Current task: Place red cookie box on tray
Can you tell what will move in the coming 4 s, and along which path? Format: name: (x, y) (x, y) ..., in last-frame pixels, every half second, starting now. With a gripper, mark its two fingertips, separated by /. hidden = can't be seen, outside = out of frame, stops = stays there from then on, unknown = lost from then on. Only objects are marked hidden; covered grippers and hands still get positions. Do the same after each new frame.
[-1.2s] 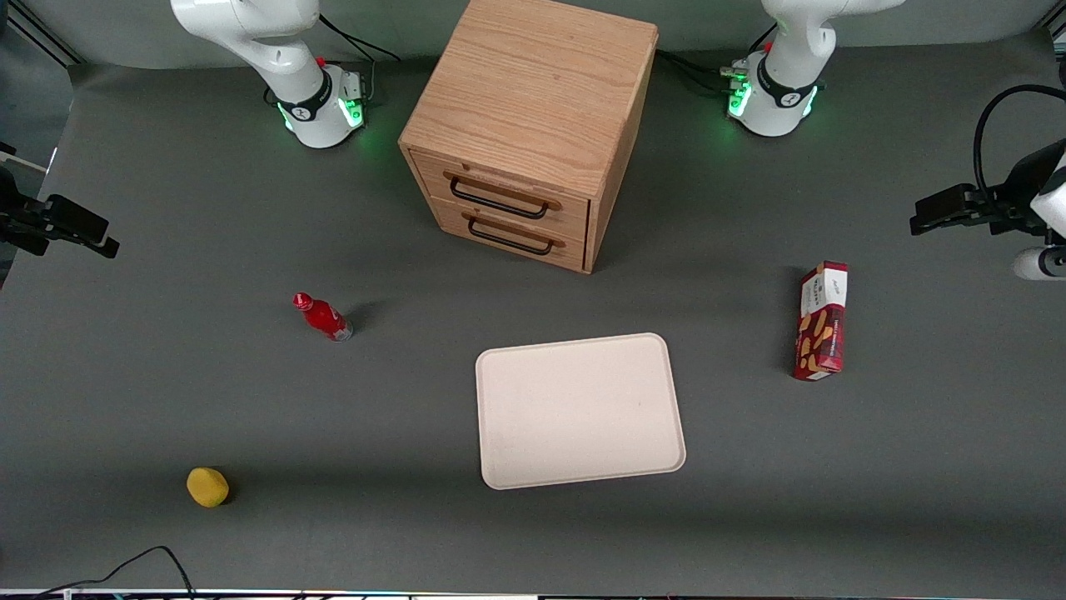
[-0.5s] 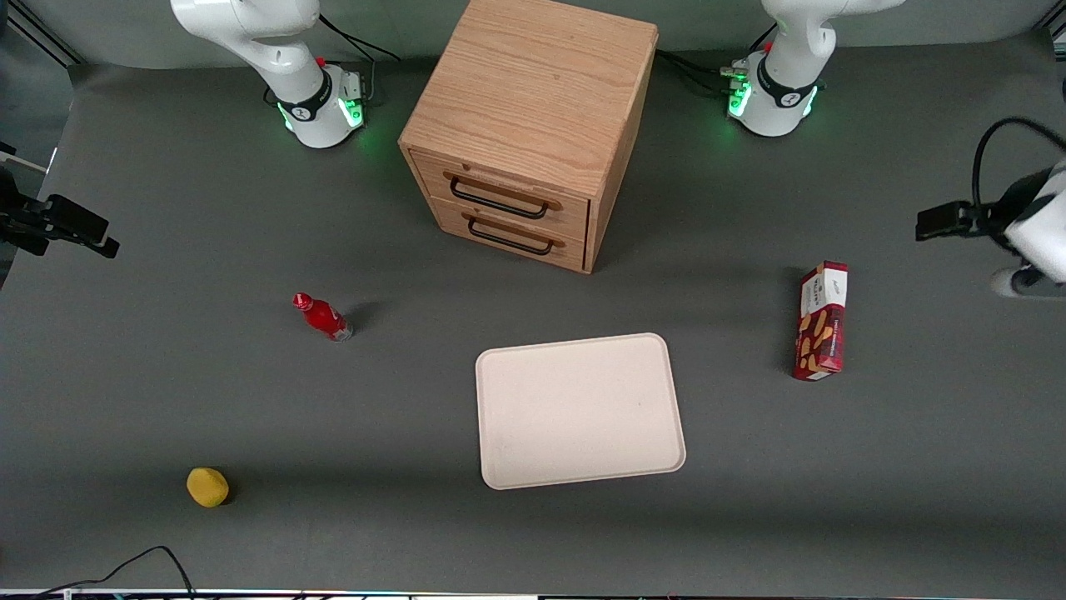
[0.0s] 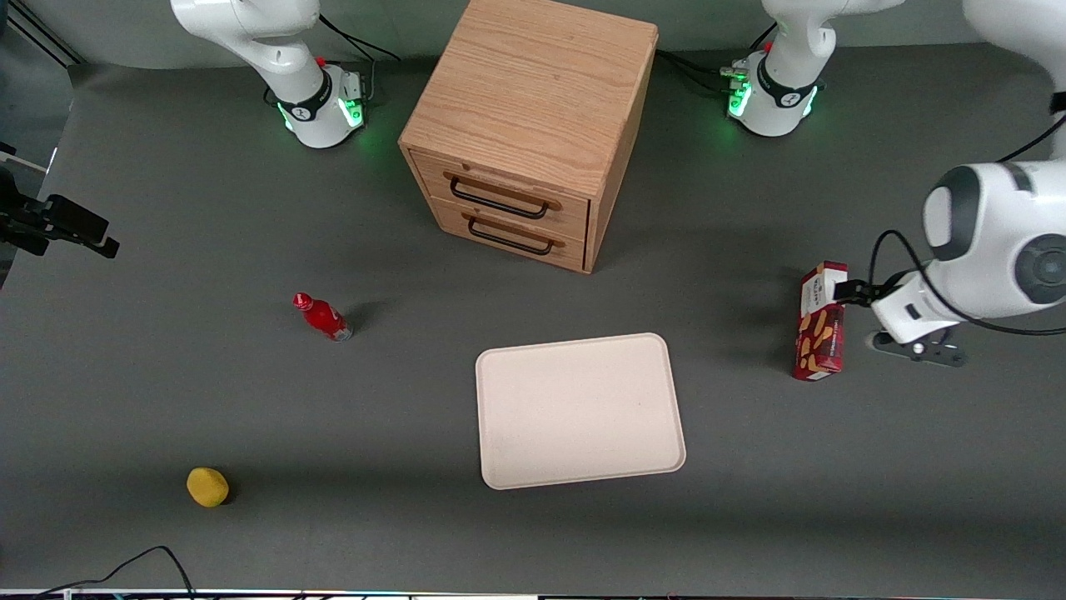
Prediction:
red cookie box: (820, 320) (820, 320) (842, 316) (864, 285) (791, 309) (666, 388) (661, 393) stops
gripper: (841, 300)/(894, 310) (808, 320)/(840, 327) (826, 327)/(835, 329) (905, 284)/(916, 285) (742, 304)/(752, 303) (670, 394)/(679, 392) (651, 399)/(680, 395) (718, 355)/(776, 345) (895, 229)/(969, 225)

